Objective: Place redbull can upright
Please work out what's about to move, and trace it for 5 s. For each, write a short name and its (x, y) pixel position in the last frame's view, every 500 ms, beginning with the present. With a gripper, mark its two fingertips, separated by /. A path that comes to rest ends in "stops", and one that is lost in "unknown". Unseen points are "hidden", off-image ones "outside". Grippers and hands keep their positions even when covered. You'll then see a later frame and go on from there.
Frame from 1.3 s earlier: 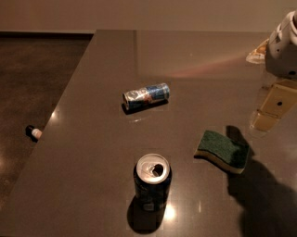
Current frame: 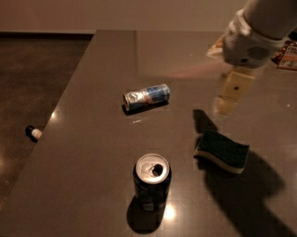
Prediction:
blue and silver Red Bull can: (146, 97) (146, 97) (146, 97) (146, 97) (146, 97) (148, 95) (153, 91) (162, 80) (173, 75) (182, 73) (189, 73)
robot gripper: (220, 117)/(207, 54) (192, 117)/(177, 59) (163, 117)/(147, 65) (156, 119)/(143, 71) (149, 122)/(139, 76) (145, 116)/(140, 83) (146, 104)/(145, 83) (152, 90)/(151, 70) (160, 81)/(161, 64) (170, 75)/(172, 60) (178, 71)/(182, 57)

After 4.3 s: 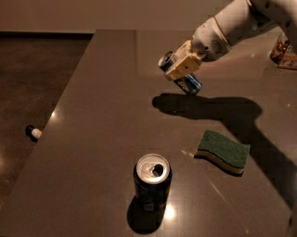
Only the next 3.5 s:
blue and silver Red Bull can: (180, 73) (187, 73) (194, 72) (196, 74) (197, 76) (199, 78) (199, 79) (200, 81)
robot gripper: (167, 77)/(169, 61) (175, 72)/(178, 58) (183, 68)/(188, 55) (185, 69)/(191, 58) (187, 70)/(195, 61) (189, 72)/(197, 64) (188, 78)/(200, 63) (187, 82)/(202, 62)

